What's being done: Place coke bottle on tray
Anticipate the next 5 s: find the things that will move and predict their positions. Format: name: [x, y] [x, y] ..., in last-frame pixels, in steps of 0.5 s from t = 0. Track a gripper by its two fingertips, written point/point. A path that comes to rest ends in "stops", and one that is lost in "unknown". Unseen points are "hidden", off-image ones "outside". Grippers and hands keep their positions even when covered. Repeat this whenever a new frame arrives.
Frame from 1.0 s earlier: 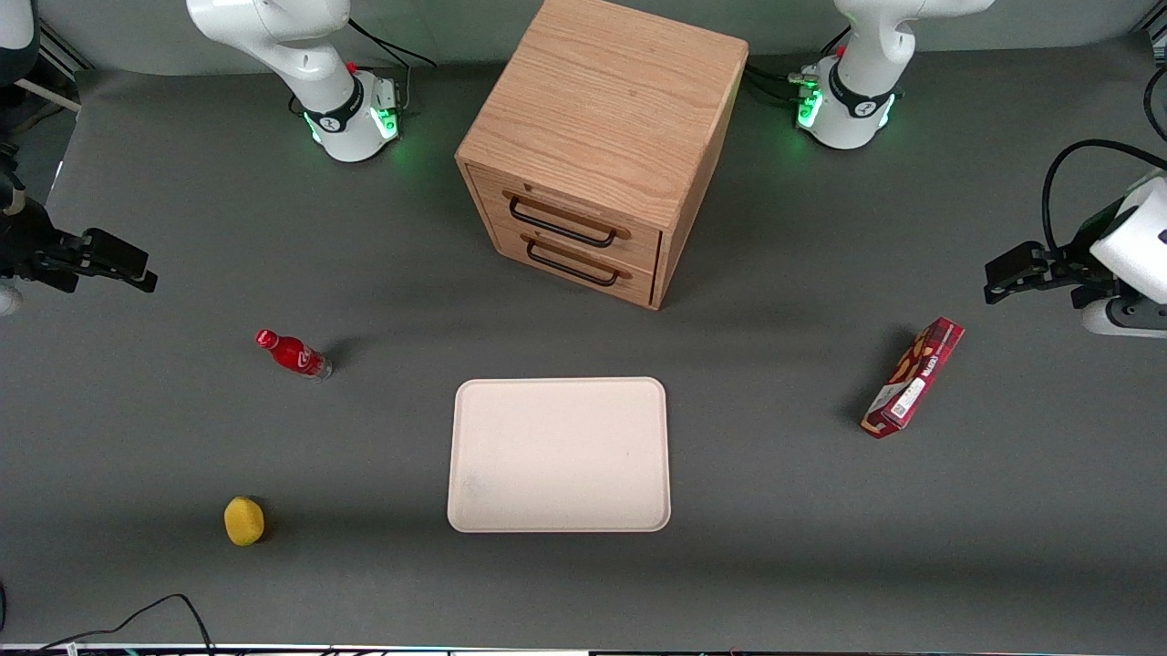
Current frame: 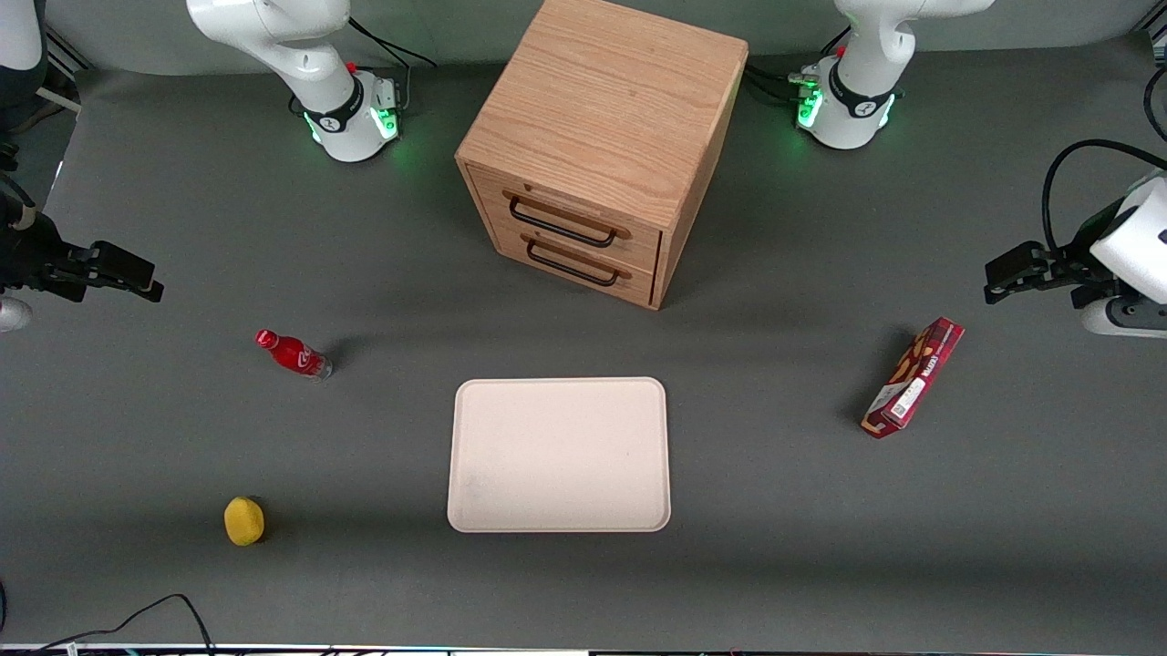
red coke bottle: [295, 355] [295, 355] [295, 355] [295, 355] [295, 355] [295, 355] [295, 355] [307, 358] [359, 399] [423, 452] [456, 479]
gripper: [88, 295]/[158, 295] [91, 301]/[161, 301] [99, 306]/[168, 306] [166, 342]/[226, 342] [242, 344]/[296, 341] [239, 343]/[287, 338] [259, 347]/[288, 344] [270, 348]/[287, 346] [305, 384]/[324, 381] [399, 456]/[419, 453] [433, 477]/[452, 475]

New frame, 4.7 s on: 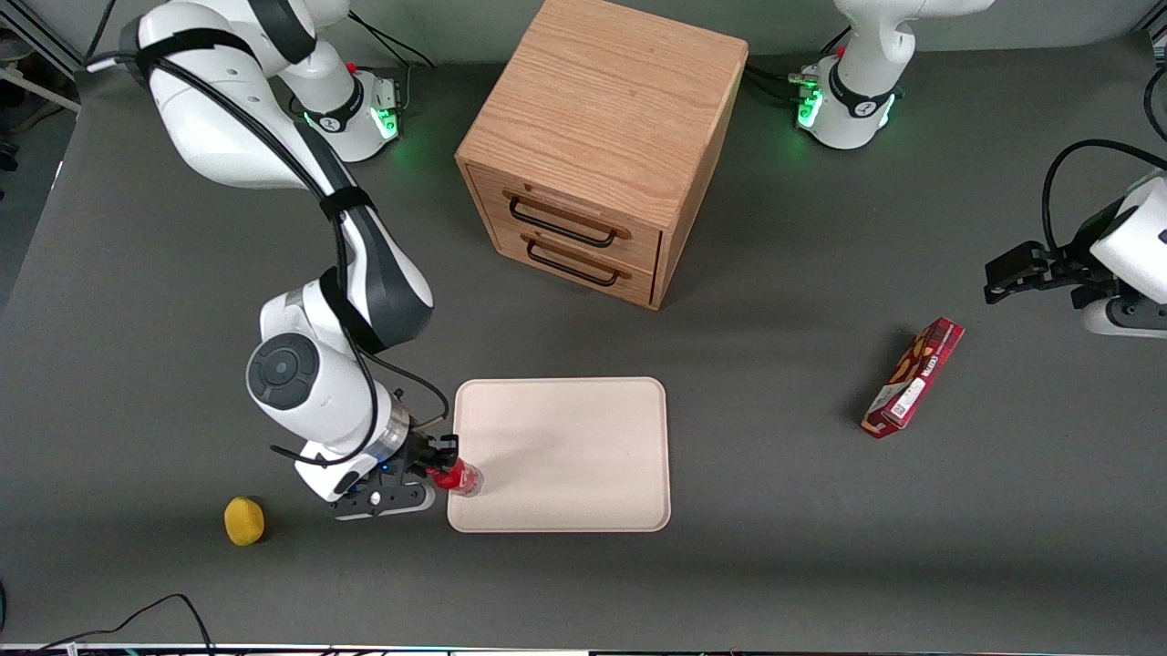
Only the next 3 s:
gripper: [427, 471]/[446, 469] [440, 477]/[459, 476] [424, 479]/[468, 476] [363, 461]/[428, 458] [225, 414]/[294, 415] [100, 362]/[173, 365] [41, 316]/[118, 315]

